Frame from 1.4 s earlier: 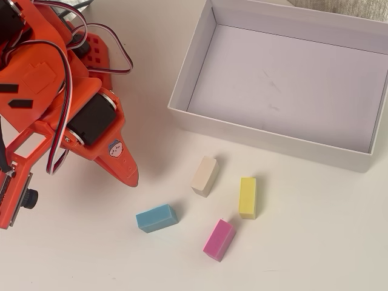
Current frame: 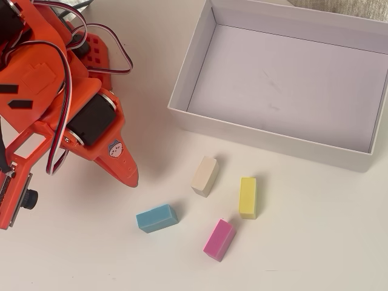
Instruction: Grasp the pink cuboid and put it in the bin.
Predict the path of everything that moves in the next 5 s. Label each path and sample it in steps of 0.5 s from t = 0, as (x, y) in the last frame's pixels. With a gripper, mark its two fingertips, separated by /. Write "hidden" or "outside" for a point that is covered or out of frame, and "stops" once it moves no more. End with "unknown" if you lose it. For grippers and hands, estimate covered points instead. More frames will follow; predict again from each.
pink cuboid: (219, 241) (219, 241) (219, 241) (219, 241) hidden hidden hidden (231, 241) (243, 123) (270, 88) (285, 96)
orange gripper: (136, 186)/(133, 184) (179, 208)/(176, 206) (223, 230)/(219, 228) (245, 245)/(239, 243) (241, 254)/(222, 243) (237, 253)/(212, 241) (231, 253)/(215, 246) (245, 254)/(230, 249) (254, 120)/(244, 130) (270, 28)/(299, 71) (193, 4)/(232, 82)

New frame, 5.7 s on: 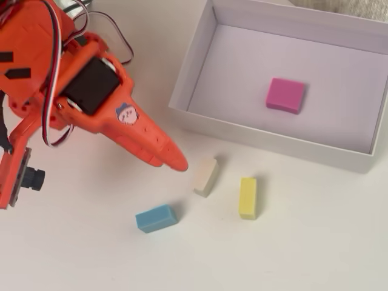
orange gripper: (186, 169)/(162, 165) (155, 167)/(153, 166) stops

